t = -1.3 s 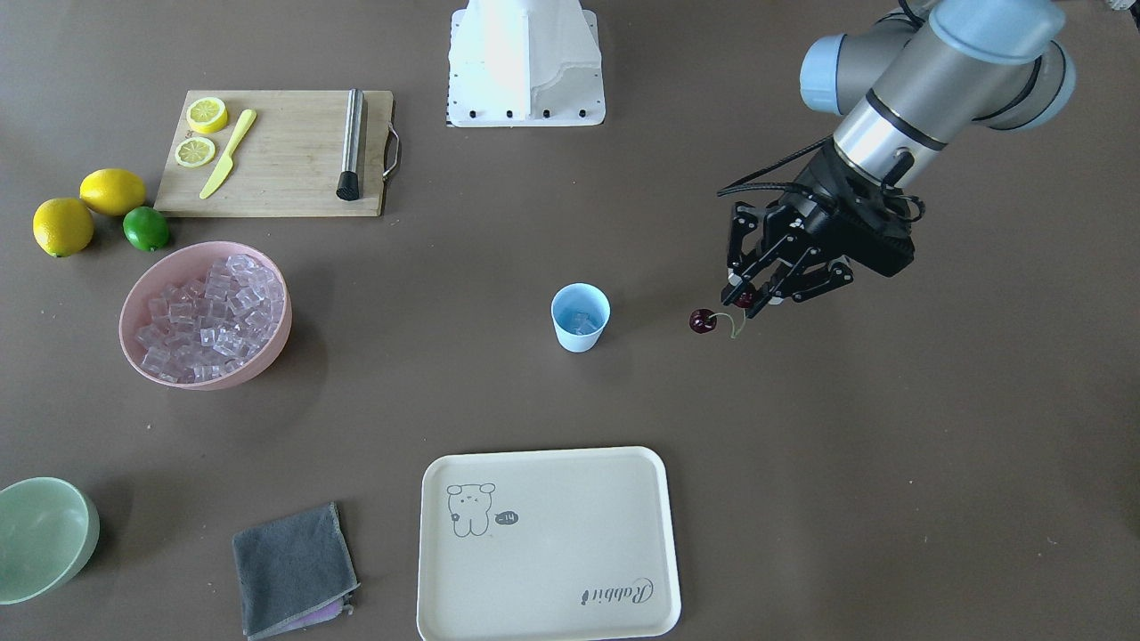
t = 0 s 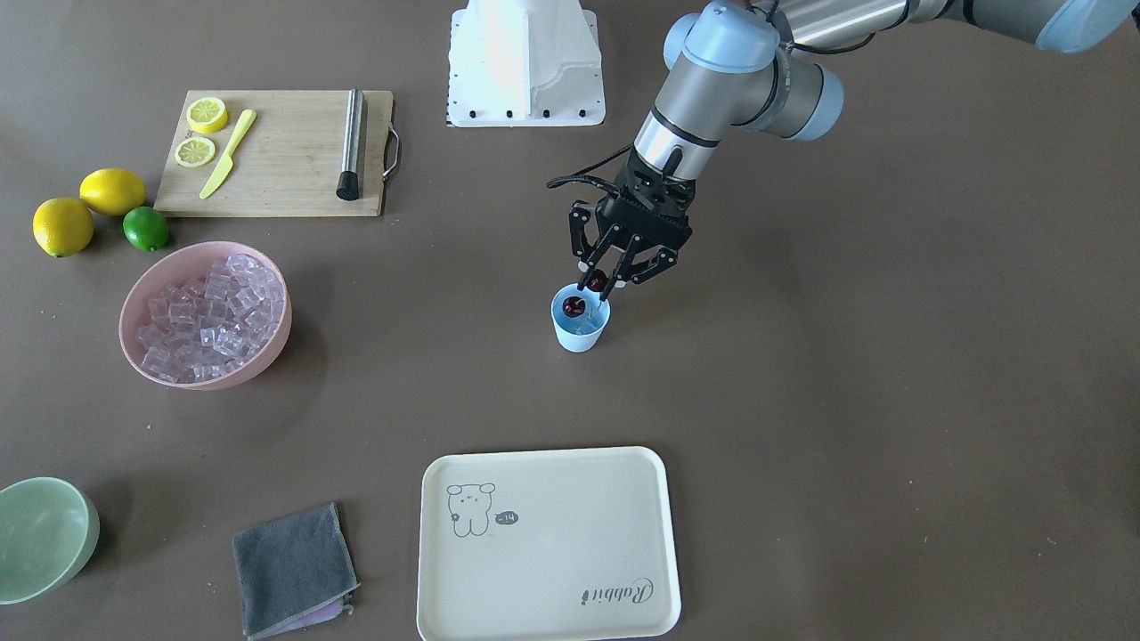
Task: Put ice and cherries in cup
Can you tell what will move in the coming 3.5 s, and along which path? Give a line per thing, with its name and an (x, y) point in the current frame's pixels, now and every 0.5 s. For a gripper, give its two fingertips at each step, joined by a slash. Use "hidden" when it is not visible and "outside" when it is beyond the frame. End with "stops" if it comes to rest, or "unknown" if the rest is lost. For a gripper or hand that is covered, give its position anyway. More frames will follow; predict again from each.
robot's left gripper: (599, 296)/(581, 288) (618, 303)/(567, 277) (713, 321)/(646, 288) (916, 328)/(844, 295) (1092, 317)/(1013, 296) outside outside outside

